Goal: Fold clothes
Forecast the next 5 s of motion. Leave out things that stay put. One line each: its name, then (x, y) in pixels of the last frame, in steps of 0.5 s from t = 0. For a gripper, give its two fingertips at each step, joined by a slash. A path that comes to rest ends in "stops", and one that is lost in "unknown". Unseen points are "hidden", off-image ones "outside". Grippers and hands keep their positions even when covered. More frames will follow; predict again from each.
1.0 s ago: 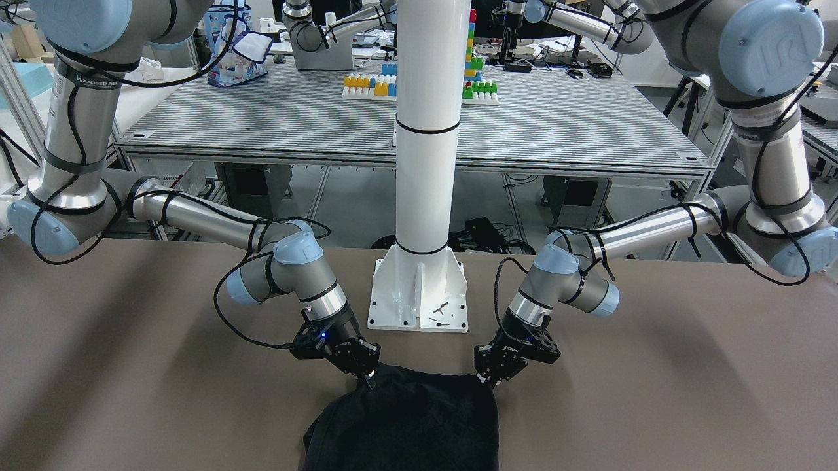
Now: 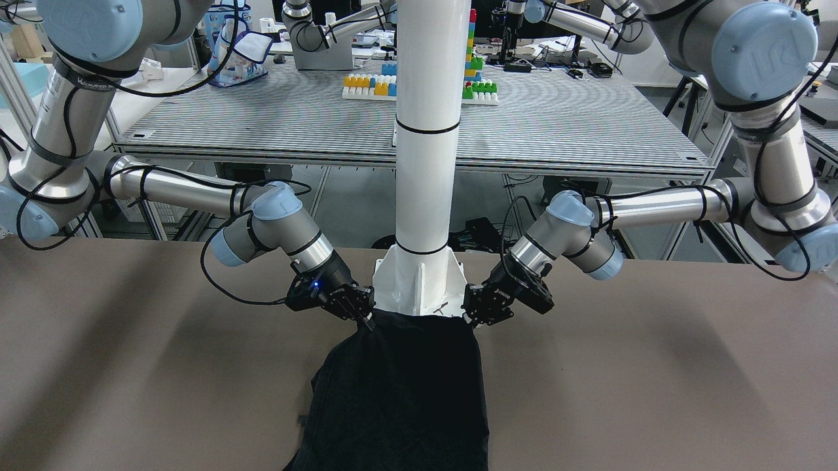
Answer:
black garment: (399, 411) (396, 424) (392, 436) (388, 449) (388, 452) stops
left gripper: (368, 328)/(373, 327) (353, 362)/(359, 361) (338, 396)/(344, 395) (324, 430)/(330, 429) (320, 444)/(332, 443) (317, 456)/(337, 455) (315, 467)/(341, 467) (334, 455)/(367, 457) (357, 438)/(398, 441) (368, 445)/(413, 448) (372, 466)/(419, 466)
right gripper: (467, 324)/(473, 327) (473, 371)/(478, 373) (478, 417)/(484, 419) (483, 463)/(489, 465) outside outside outside outside outside outside outside

